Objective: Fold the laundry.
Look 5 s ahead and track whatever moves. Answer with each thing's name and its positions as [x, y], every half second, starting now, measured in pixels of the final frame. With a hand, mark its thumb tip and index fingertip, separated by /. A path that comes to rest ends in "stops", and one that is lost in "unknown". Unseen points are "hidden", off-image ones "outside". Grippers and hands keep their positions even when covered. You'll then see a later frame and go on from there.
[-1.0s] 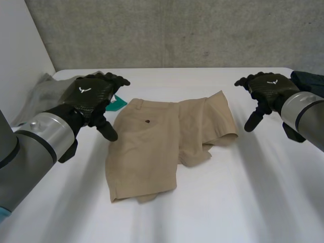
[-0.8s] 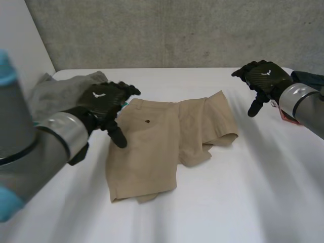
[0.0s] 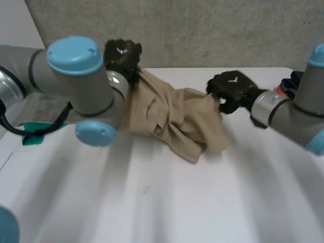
khaki shorts: [170, 116] [147, 129] [146, 134] [142, 133] [142, 124] [152, 102] [159, 99] [150, 111] [148, 110] [145, 106] [146, 95]
left black-gloved robot hand: [136, 80]/[140, 70] [107, 85]/[113, 41] [99, 178]/[111, 143] [153, 179]/[154, 140] [138, 120]/[139, 94] [99, 59]/[103, 41] [105, 36]/[107, 11] [122, 80]/[126, 48] [131, 135]/[139, 116] [130, 123]/[139, 107] [125, 97]/[132, 84]
right black-gloved robot hand: [221, 108]/[210, 96] [185, 135]/[172, 86] [227, 149]/[198, 116] [203, 124]/[193, 113] [211, 98]/[207, 91] [223, 59]/[220, 51] [223, 52]/[220, 28] [224, 90]/[216, 55] [224, 124]/[212, 108] [210, 118]/[201, 105] [207, 99]/[201, 89]

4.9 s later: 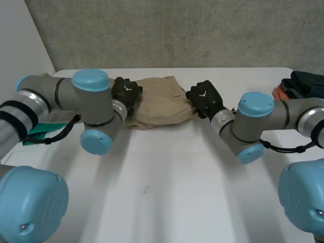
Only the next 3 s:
khaki shorts: [142, 102] [162, 68] [171, 76] [163, 57] [160, 99] [160, 115] [161, 115]
left black-gloved robot hand: [130, 112]/[139, 100] [103, 35]/[107, 19] [105, 25]/[111, 15] [100, 62]/[107, 55] [94, 132]/[104, 110] [99, 157]/[109, 137] [109, 154]/[118, 142]
right black-gloved robot hand: [198, 112]/[191, 103] [241, 48]/[237, 34] [234, 34]/[229, 21] [224, 71]/[218, 58] [219, 115]/[213, 104] [218, 130]/[213, 120] [219, 127]/[215, 117]

